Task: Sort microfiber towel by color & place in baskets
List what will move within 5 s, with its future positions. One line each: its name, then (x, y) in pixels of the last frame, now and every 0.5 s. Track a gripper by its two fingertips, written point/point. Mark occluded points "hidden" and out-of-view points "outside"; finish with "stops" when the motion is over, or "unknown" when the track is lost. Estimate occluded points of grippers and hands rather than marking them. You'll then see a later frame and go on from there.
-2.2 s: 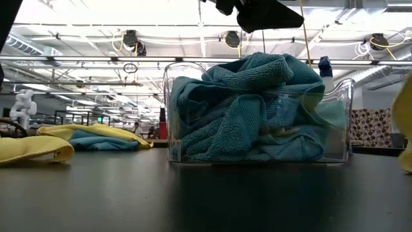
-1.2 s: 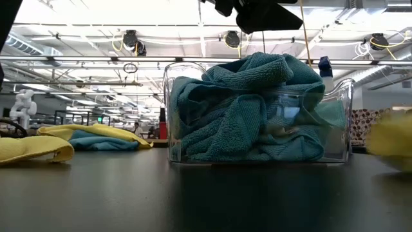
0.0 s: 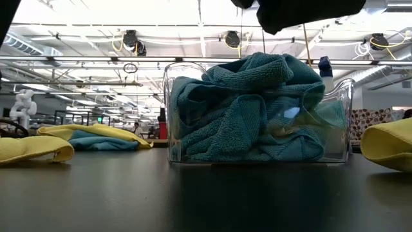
yellow microfiber towel: (391, 144) (388, 146) (388, 146) (387, 145) (391, 137) (409, 113) (403, 64) (397, 34) (378, 17) (365, 14) (353, 13)
teal microfiber towel: hidden hidden hidden hidden (406, 150) hidden (409, 143) (408, 102) (388, 139) (381, 136) (378, 123)
left gripper: (364, 8)/(357, 3) (363, 2)/(352, 0) (358, 0)/(346, 0) (362, 2)/(351, 0) (361, 3)/(351, 0) (359, 6)/(351, 2) (357, 8)/(351, 3) outside outside outside outside

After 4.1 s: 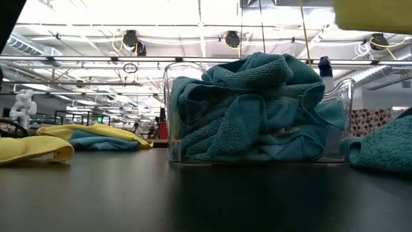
yellow microfiber towel: (375, 14) (363, 14) (351, 13) (336, 17) (315, 30) (306, 29) (261, 44) (218, 70) (199, 78) (202, 75) (216, 72)
teal microfiber towel: (384, 147) (380, 134) (377, 120) (375, 112) (371, 126) (358, 151) (358, 151) (358, 151) (357, 151) (354, 151) (351, 151)
left gripper: outside outside outside outside outside outside (256, 25)/(257, 23) (219, 54)/(222, 52) (199, 63)/(202, 62) (202, 60)/(204, 58) (215, 56)/(218, 54)

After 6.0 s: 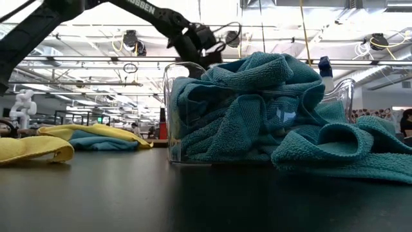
left gripper: (205, 92)/(207, 90) (205, 103)/(209, 102) (198, 115)/(206, 113) (206, 89)/(210, 88) (206, 95)/(211, 94) (207, 101)/(213, 100) (209, 100)/(215, 99) (217, 71)/(222, 69) (225, 42)/(228, 40) (226, 22)/(229, 20) (209, 19)/(216, 19)

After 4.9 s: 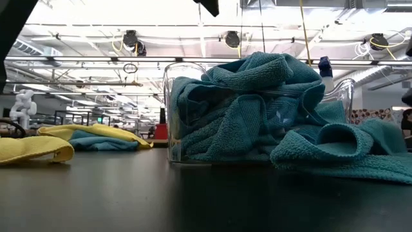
teal microfiber towel: (348, 151) (351, 152) (347, 111) (343, 71) (320, 41) (303, 52) (297, 76) (299, 81) (323, 57) (334, 62) (339, 64)
clear plastic basket of teal towels: (258, 116) (258, 116) (258, 116) (258, 116) (258, 116) (258, 116) (257, 116) (259, 115) (271, 113) stops
left gripper: (215, 17)/(218, 13) (187, 30)/(209, 43) (217, 32)/(232, 39) (248, 35)/(256, 34) (270, 33)/(274, 29) (247, 35)/(258, 36) (191, 47)/(216, 56) (160, 56)/(190, 62) (158, 58)/(187, 63) (164, 49)/(189, 53) (159, 24)/(177, 20)
right gripper: (394, 143)/(398, 144) (379, 134)/(382, 136) (350, 96)/(354, 98) (321, 58)/(325, 61) (290, 31)/(294, 34) (282, 51)/(286, 53) (276, 91)/(282, 94) (271, 93)/(285, 96) (281, 54)/(308, 58) (270, 38)/(295, 40) (267, 31)/(289, 31)

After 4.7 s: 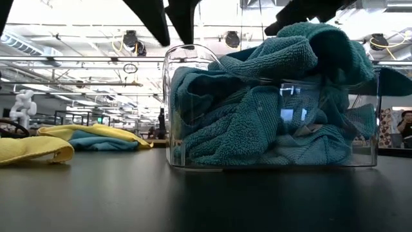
yellow microfiber towel: hidden hidden hidden hidden hidden hidden hidden (21, 90) (96, 41) (170, 31) (207, 27)
left gripper: (166, 46)/(191, 50) (154, 9)/(169, 0) outside (30, 64)/(33, 62) outside outside outside outside outside outside outside
right gripper: (265, 31)/(290, 32) (268, 31)/(288, 31) (274, 29)/(287, 30) (275, 30)/(287, 30) (276, 30)/(287, 30) (276, 30)/(287, 30) (276, 30)/(287, 30) (278, 28)/(289, 29) (292, 23)/(300, 27) (305, 24)/(313, 31) (317, 26)/(327, 37)

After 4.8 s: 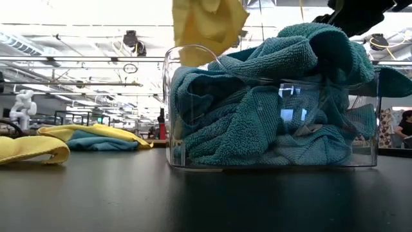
left gripper: outside (205, 67)/(208, 65) (197, 92)/(201, 90) (192, 100)/(197, 99) (192, 87)/(197, 85) (183, 75)/(189, 74) (137, 72)/(144, 79) (83, 79)/(100, 88) (0, 76)/(3, 79) outside outside
right gripper: (313, 23)/(322, 34) (324, 30)/(334, 42) (334, 33)/(342, 47) (337, 34)/(345, 49) (338, 34)/(345, 49) (338, 33)/(346, 49) (339, 32)/(346, 48) (342, 27)/(349, 45) (343, 18)/(348, 40) (349, 12)/(355, 35) (351, 10)/(357, 33)

